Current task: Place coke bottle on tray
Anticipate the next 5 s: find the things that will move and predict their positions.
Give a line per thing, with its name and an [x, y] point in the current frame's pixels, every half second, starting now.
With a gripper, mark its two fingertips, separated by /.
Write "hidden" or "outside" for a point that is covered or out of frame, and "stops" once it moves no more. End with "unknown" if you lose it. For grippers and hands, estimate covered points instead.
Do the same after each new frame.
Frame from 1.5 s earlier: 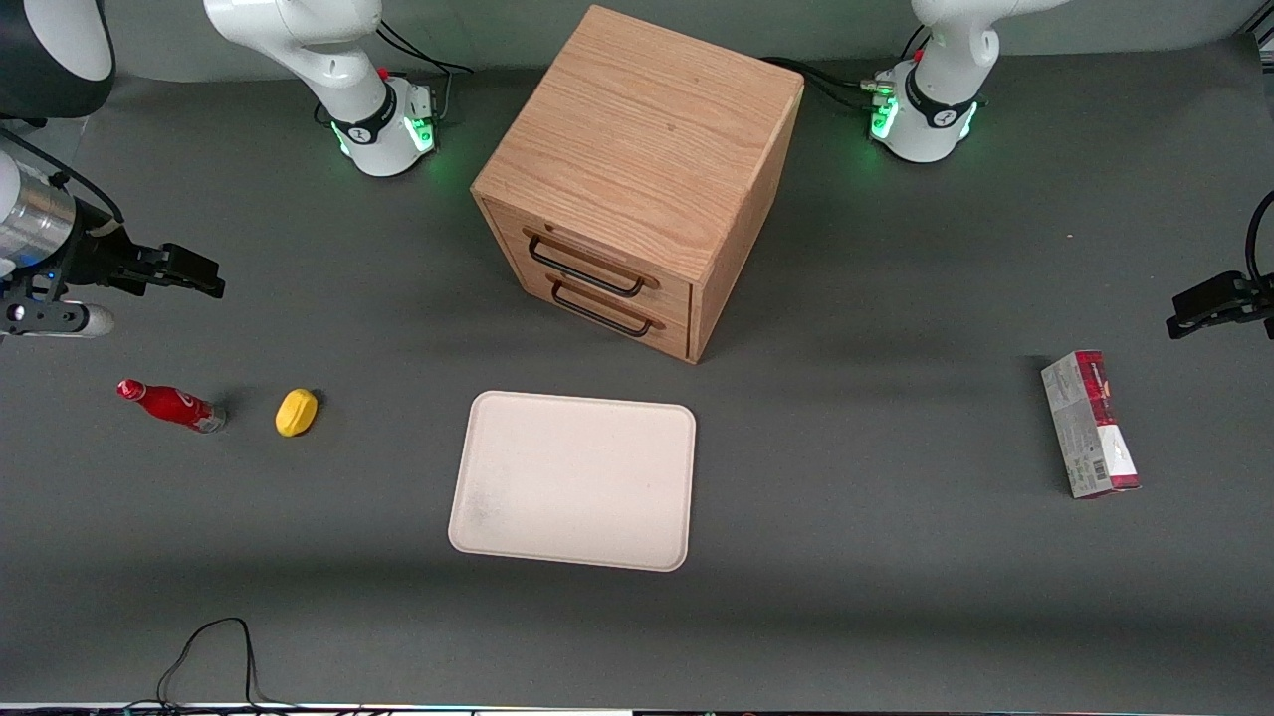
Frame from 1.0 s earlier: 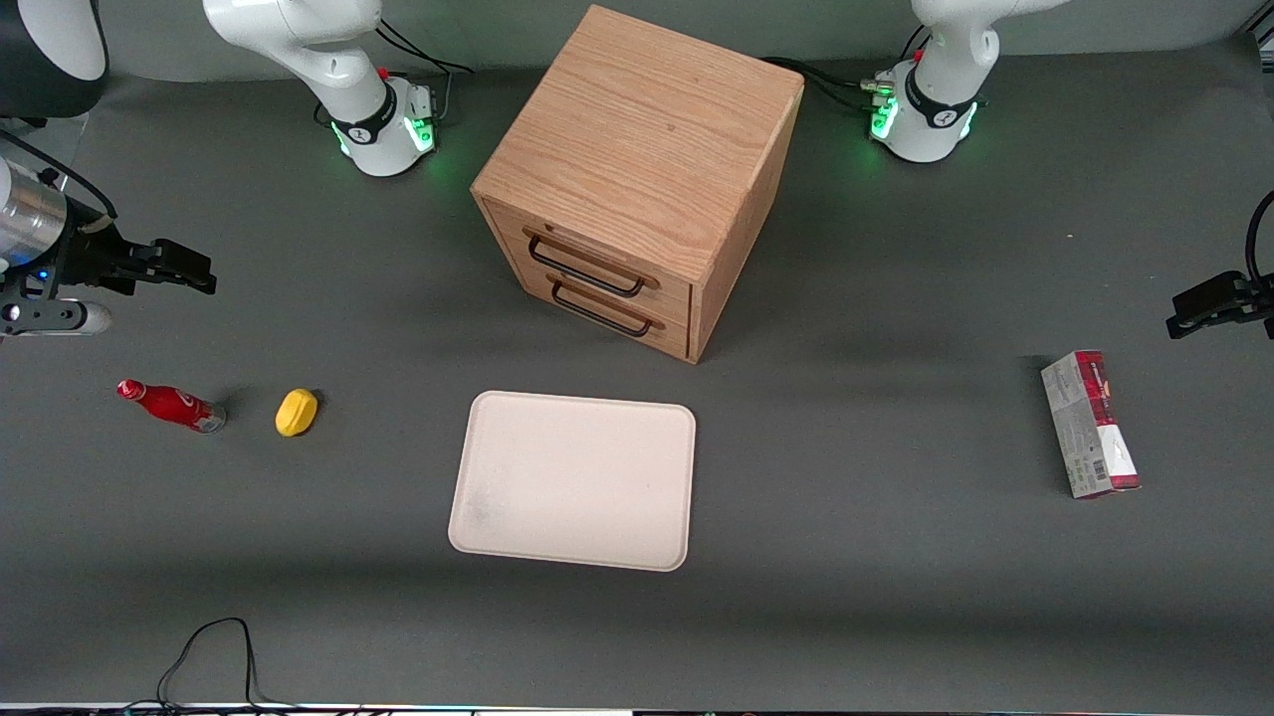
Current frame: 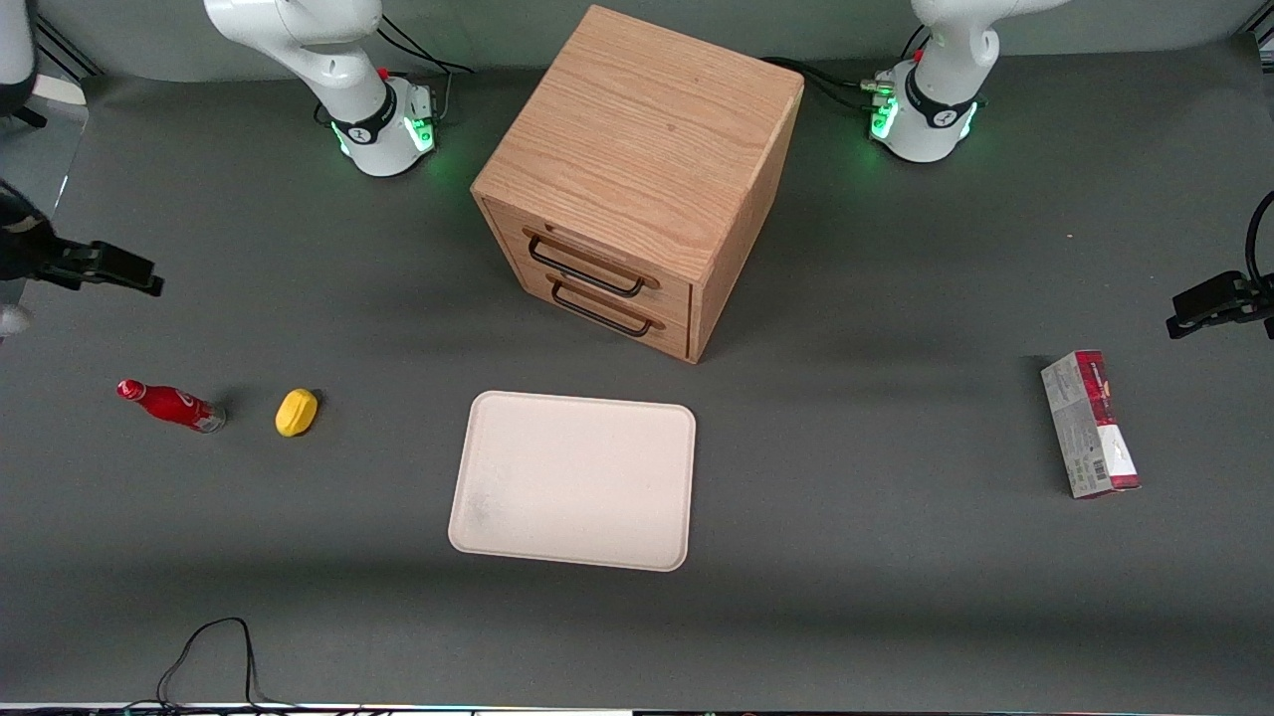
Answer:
gripper: [86, 284]/[160, 290] outside/[29, 336] outside/[32, 366] [37, 407]/[105, 405] [94, 421]/[154, 421] [104, 422]/[163, 422] [118, 416]/[175, 415] [111, 395]/[167, 396] [114, 391]/[169, 392] [130, 390]/[161, 391] [137, 390]/[157, 391]

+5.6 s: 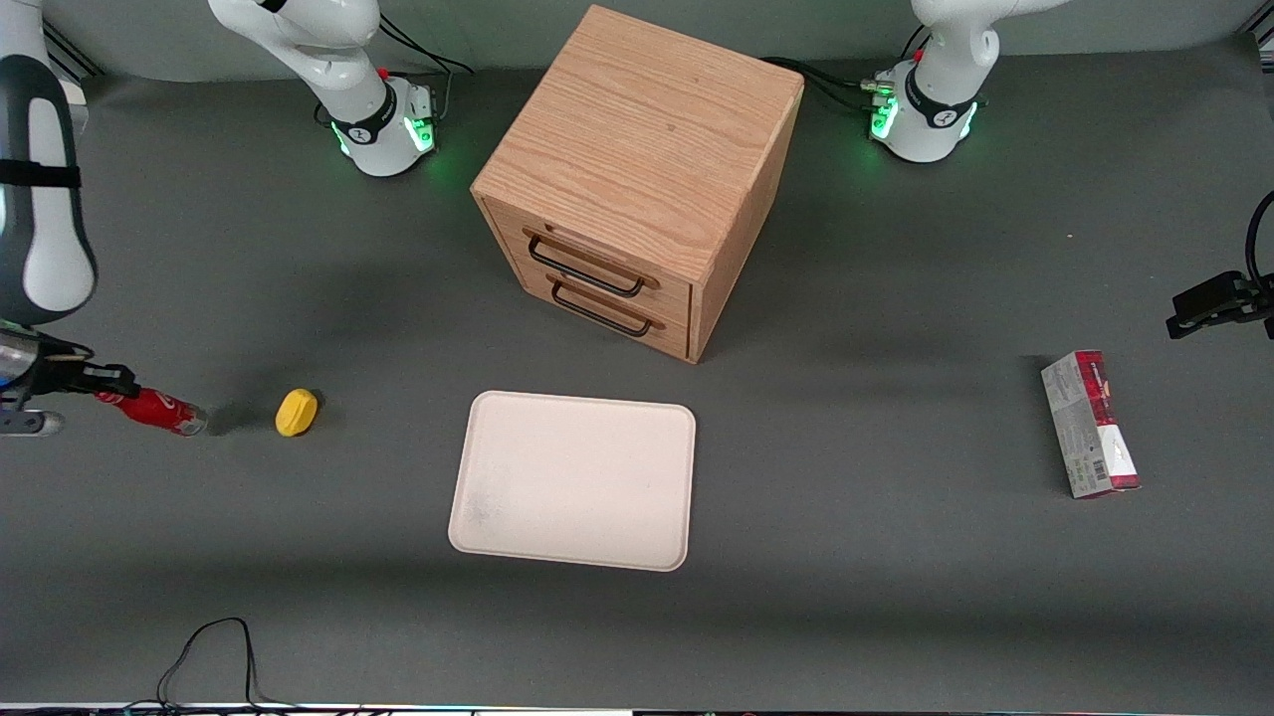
red coke bottle: [153, 408] [95, 409] [200, 444] [305, 479] [411, 515] [438, 513] [460, 510] stops
gripper: [115, 393]/[136, 393] [39, 385]/[64, 387] [75, 438]/[100, 441] [276, 477]/[298, 485] [380, 495]/[400, 504] [418, 495]/[437, 506] [435, 494]/[453, 505] [444, 494]/[462, 505] [431, 485]/[477, 514] [426, 486]/[476, 518] [321, 470]/[378, 499]

